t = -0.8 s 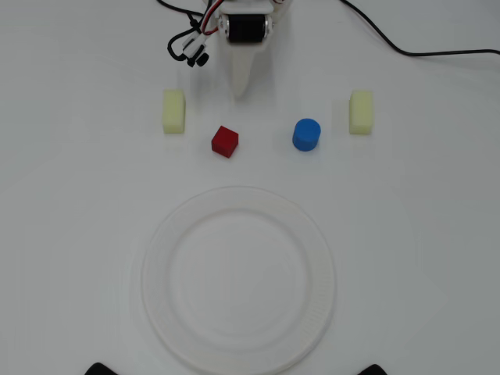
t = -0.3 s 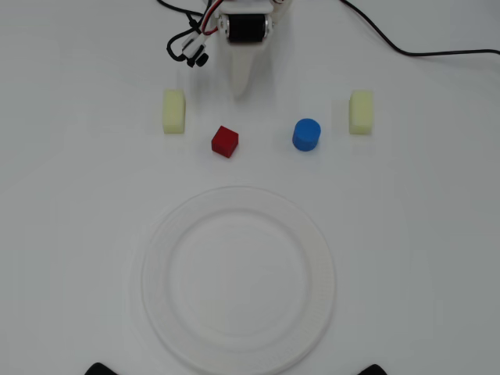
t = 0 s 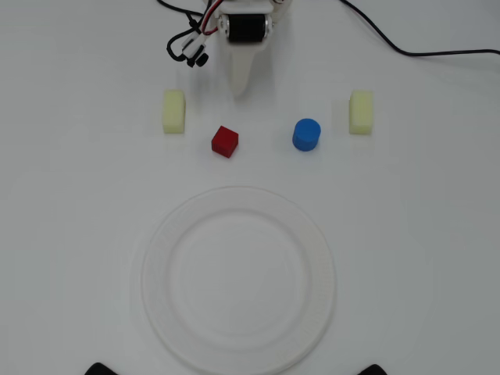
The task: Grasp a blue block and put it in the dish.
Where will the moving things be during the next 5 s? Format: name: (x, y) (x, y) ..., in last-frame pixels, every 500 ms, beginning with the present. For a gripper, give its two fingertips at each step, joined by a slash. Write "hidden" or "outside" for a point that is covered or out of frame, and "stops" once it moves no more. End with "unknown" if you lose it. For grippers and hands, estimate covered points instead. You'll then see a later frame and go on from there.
blue cylindrical block: (306, 134) (306, 134) (306, 134) (306, 134) (306, 134) (305, 136) (302, 133) (290, 145) (240, 220) (211, 263) (217, 259)
white robot gripper: (237, 97)/(238, 95) (223, 88)/(224, 85) (301, 112)/(295, 94) (328, 133)/(313, 105) (330, 152)/(312, 122) (323, 161)/(305, 130) (315, 154)/(302, 128) (298, 164)/(289, 141) (243, 236)/(241, 213) (212, 277)/(214, 252) (217, 270)/(219, 243)

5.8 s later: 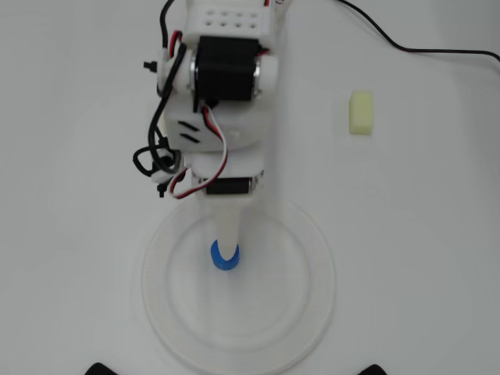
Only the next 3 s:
white robot gripper: (227, 259)/(227, 228) (231, 212)/(232, 185) (236, 165)/(236, 141) (241, 118)/(241, 98) (238, 99)/(239, 96) stops

